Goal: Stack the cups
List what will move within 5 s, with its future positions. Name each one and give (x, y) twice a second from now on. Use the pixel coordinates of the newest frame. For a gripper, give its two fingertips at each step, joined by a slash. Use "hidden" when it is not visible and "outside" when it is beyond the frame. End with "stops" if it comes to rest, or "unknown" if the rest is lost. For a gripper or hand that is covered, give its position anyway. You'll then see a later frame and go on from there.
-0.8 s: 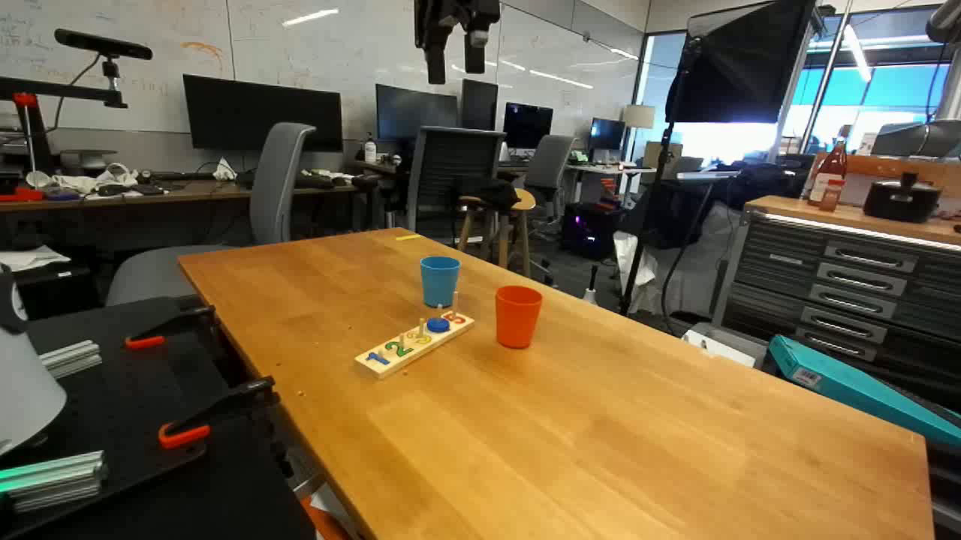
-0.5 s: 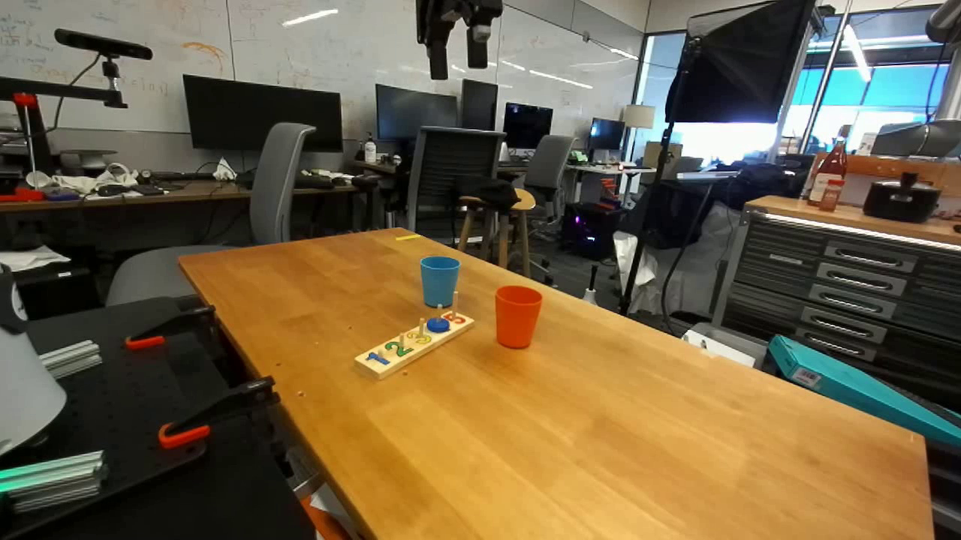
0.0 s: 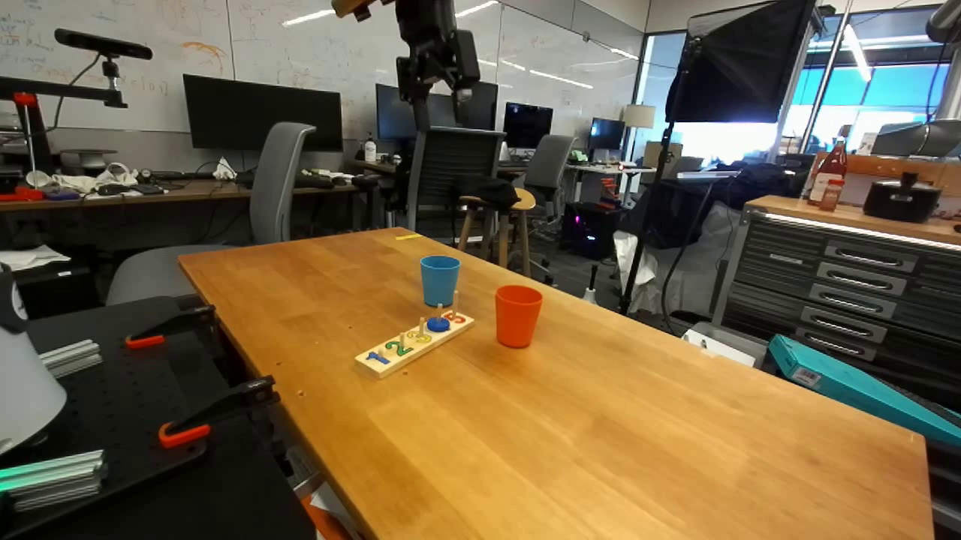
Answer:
blue plastic cup: (440, 282) (440, 282) (440, 282) (439, 280) (441, 277) (464, 269) (493, 239) (525, 226) (524, 248) (522, 273) (522, 295)
gripper: (463, 124)/(426, 132) (435, 200)/(402, 207) (438, 251)/(406, 254) (435, 272)/(407, 270) (434, 278)/(424, 277) (455, 273)/(453, 273) (483, 240)/(481, 240) (517, 230)/(515, 230) (519, 259)/(517, 260) (511, 268)/(509, 268) (517, 264)/(498, 267)

